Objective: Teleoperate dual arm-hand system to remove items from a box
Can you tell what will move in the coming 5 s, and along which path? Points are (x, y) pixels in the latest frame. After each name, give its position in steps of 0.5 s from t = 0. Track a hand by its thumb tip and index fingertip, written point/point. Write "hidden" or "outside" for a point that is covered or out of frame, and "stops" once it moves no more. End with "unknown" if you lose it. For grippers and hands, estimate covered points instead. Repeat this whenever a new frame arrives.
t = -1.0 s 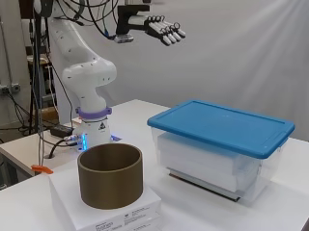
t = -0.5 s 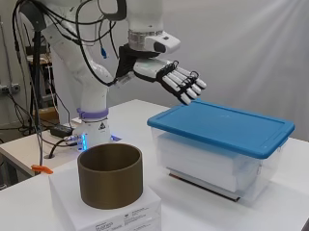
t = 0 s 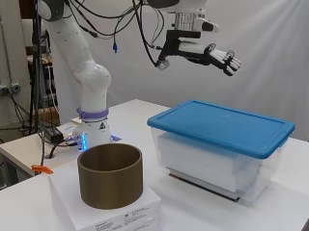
red and white snack packet: hidden hidden hidden hidden hidden (214, 134) (211, 133) (204, 119) (173, 99) (128, 132) (121, 164)
five-fingered robot hand: (208, 64)/(240, 64) (182, 93)/(206, 94) (172, 98)/(201, 102) (174, 101)/(203, 107) (190, 99)/(216, 107) (207, 97)/(229, 108) (200, 119)/(222, 125) (190, 120)/(214, 121) (161, 102)/(179, 96) (124, 111)/(132, 112) (130, 92)/(125, 103)

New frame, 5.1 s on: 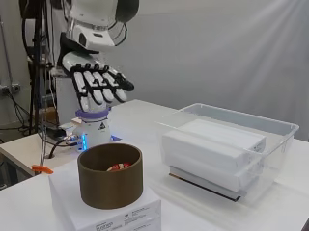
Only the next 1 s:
five-fingered robot hand: (131, 88)/(124, 101) (162, 101)/(184, 108) (195, 30)/(218, 29)

